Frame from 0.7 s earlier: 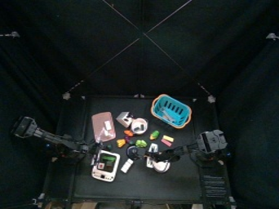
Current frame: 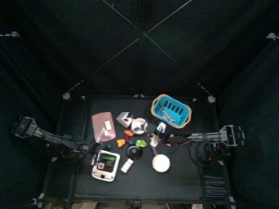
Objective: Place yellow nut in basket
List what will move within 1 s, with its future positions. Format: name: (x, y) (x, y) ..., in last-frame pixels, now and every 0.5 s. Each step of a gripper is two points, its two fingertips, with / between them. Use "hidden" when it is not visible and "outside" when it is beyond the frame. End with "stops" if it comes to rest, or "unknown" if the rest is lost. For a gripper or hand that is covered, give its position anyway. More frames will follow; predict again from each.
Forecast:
yellow nut: (151, 135) (166, 109) hidden
right gripper: (149, 136)/(150, 134) (165, 110)/(167, 107) (165, 109)/(169, 106)

